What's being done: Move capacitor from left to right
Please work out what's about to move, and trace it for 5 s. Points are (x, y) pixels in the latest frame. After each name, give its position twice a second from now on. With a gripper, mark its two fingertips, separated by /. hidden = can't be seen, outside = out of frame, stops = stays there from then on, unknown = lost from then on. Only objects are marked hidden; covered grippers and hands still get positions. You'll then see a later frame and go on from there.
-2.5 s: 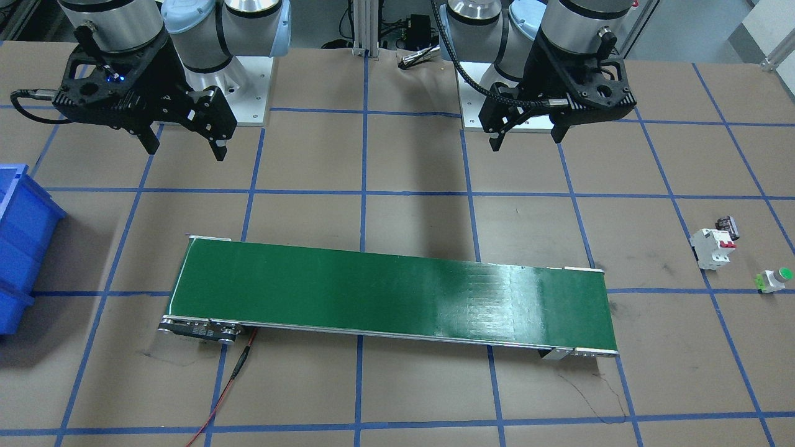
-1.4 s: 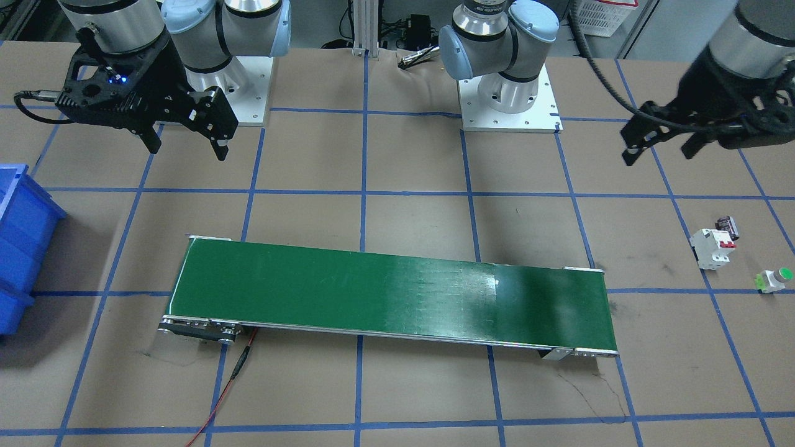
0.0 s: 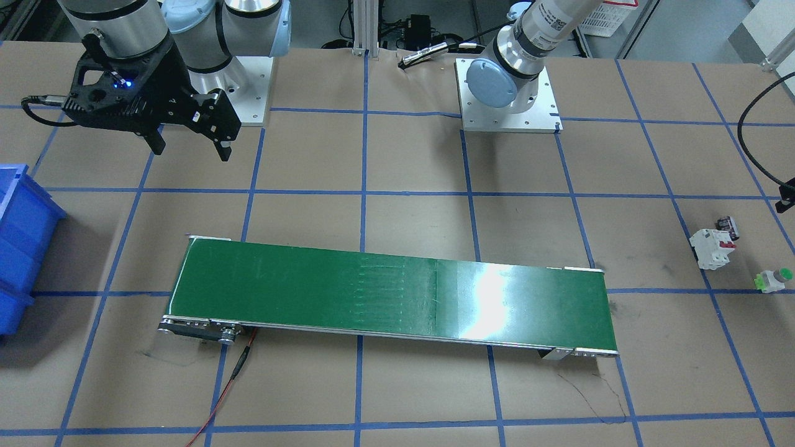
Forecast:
dark cylindrical capacitor: (728, 227) (728, 227) (728, 227) (728, 227) (728, 227) (728, 227) (728, 226) (728, 219) (726, 213) (697, 234) (628, 267)
robot's left gripper: outside/(782, 205) (794, 232)/(753, 225) (775, 236)/(735, 229) (765, 231)/(727, 224) (756, 232)/(720, 225) (748, 232)/(719, 227) (740, 229)/(727, 227) (735, 222)/(723, 219) (740, 208)/(727, 205) (711, 234)/(694, 232) (612, 267)/(595, 267)

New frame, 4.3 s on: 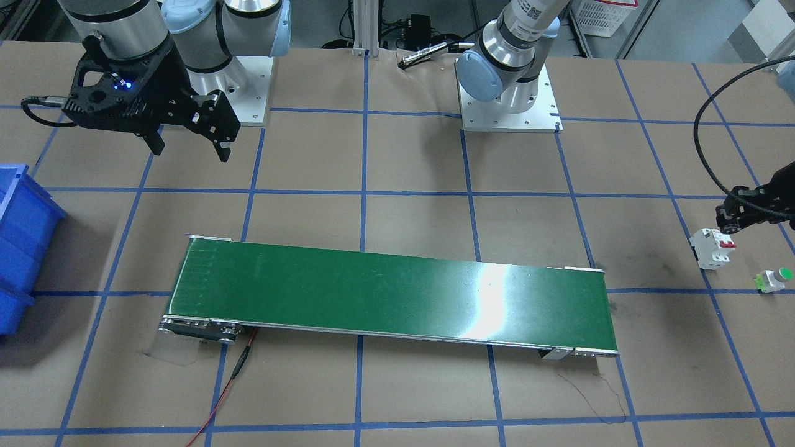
dark cylindrical capacitor: (725, 220) (656, 253) (587, 287) (565, 306) (556, 313) (548, 306) (534, 304) (517, 306) (497, 305) (475, 304) (454, 301)
robot's left gripper: (736, 221)/(720, 218) (649, 252)/(632, 252) (585, 284)/(568, 285) (575, 316)/(557, 315) (570, 325)/(552, 323) (559, 313)/(542, 311) (559, 309)/(542, 306) (578, 291)/(535, 289) (576, 215)/(523, 218) (542, 164)/(482, 166) (538, 152)/(477, 154)
robot's right gripper: (225, 158)/(164, 153) (225, 158)/(165, 153) (225, 159)/(165, 153) (225, 158)/(165, 153) (225, 159)/(165, 153) (225, 159)/(165, 153) (225, 159)/(164, 153) (225, 158)/(164, 153) (225, 159)/(165, 154) (241, 207)/(186, 202) (257, 268)/(207, 262)

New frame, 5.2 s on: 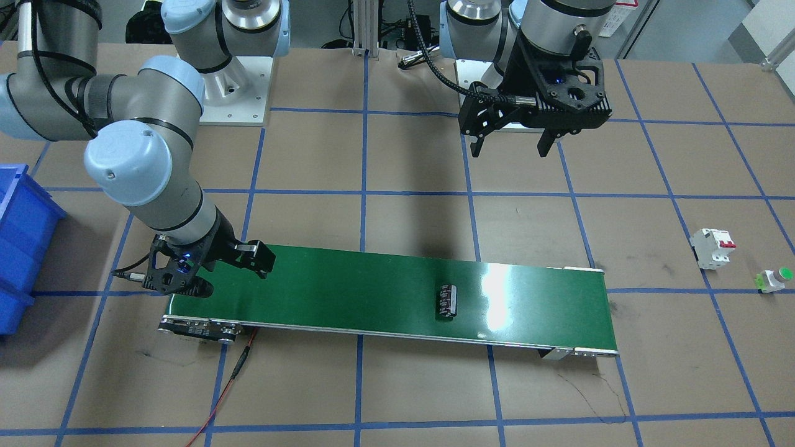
dark cylindrical capacitor: (447, 300) (424, 299) (401, 297) (378, 295) (354, 293) (330, 291) (307, 289) (283, 288) (259, 287) (245, 286) (215, 284)
robot's right gripper: (265, 272)/(217, 265) (293, 276)/(248, 278) (289, 280)/(244, 283) (284, 281)/(239, 284) (284, 282)/(239, 284) (285, 285)/(240, 288) (289, 286)/(243, 289) (292, 289)/(247, 291) (277, 294)/(230, 295) (260, 292)/(231, 292) (235, 296)/(216, 295)

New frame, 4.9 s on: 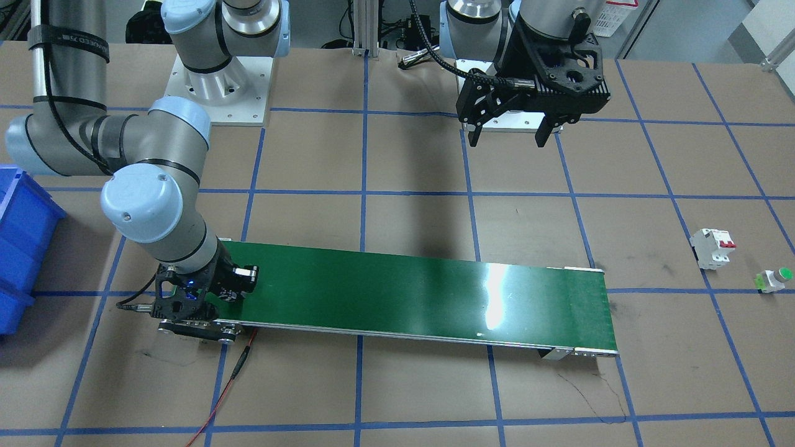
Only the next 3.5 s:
dark cylindrical capacitor: (237, 284) (118, 283) hidden hidden hidden hidden hidden hidden
robot's right gripper: (244, 292)/(226, 292) (148, 298)/(126, 298) (9, 280)/outside outside outside outside (119, 189)/(50, 193) (234, 159)/(169, 161)

